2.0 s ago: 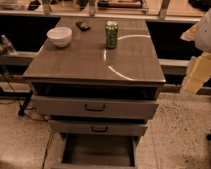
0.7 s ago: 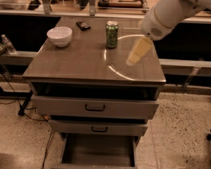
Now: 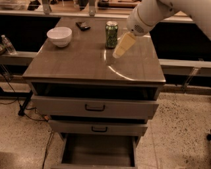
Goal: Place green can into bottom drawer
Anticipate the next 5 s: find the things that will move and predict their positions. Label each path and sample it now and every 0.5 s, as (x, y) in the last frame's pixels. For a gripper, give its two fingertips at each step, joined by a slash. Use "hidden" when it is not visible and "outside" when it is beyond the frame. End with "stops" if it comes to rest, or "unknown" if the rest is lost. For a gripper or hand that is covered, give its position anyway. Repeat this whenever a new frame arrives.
green can: (112, 35) (112, 35) (112, 35) (112, 35) (105, 35) (103, 34) (105, 35) (112, 34) (118, 38) (128, 44) (141, 52)
robot gripper: (115, 56)/(127, 23) (115, 53)/(125, 25) (113, 51)/(121, 27) (105, 48)/(113, 26) (99, 40)/(101, 30) (97, 39)/(99, 30) (99, 41)/(101, 30) (105, 41)/(108, 29) (111, 46)/(114, 33) (121, 54)/(124, 37) (132, 63)/(136, 43)

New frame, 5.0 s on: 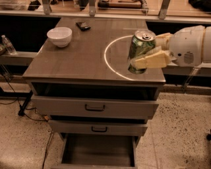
green can: (141, 52) (145, 59) (148, 80) (150, 98) (150, 105) (149, 115) (144, 124) (144, 126) (145, 133) (143, 137) (140, 139)
robot gripper: (132, 63)/(136, 43) (136, 70)/(139, 50) (140, 92)/(142, 70) (143, 110)/(144, 88) (143, 117)/(145, 96) (143, 127)/(144, 107) (139, 134)/(140, 116) (139, 136)/(141, 118) (140, 143)/(142, 125) (138, 146)/(140, 130) (136, 148)/(137, 132)

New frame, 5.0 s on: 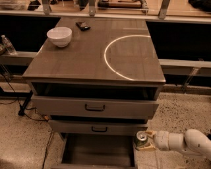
green can: (140, 139) (139, 142) (137, 145) (133, 148) (129, 150) (122, 149) (117, 149) (114, 149) (112, 149) stops
robot gripper: (136, 148)/(137, 132) (135, 151)/(136, 135) (133, 153)/(135, 139) (128, 155)/(131, 141) (124, 157)/(127, 143) (118, 155)/(121, 143) (113, 155)/(116, 143) (109, 156)/(113, 143) (107, 155)/(111, 142) (105, 155)/(111, 141) (105, 157)/(114, 139)

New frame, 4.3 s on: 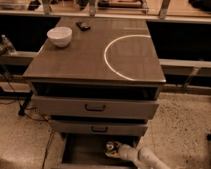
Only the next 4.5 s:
robot gripper: (105, 154)/(110, 142) (105, 156)/(113, 140) (105, 158)/(116, 137) (106, 160)/(119, 136) (113, 157)/(123, 137) (124, 150)/(129, 141) (138, 146)/(139, 144) (147, 146)/(148, 144) (153, 144)/(154, 141) (156, 141)/(157, 138)

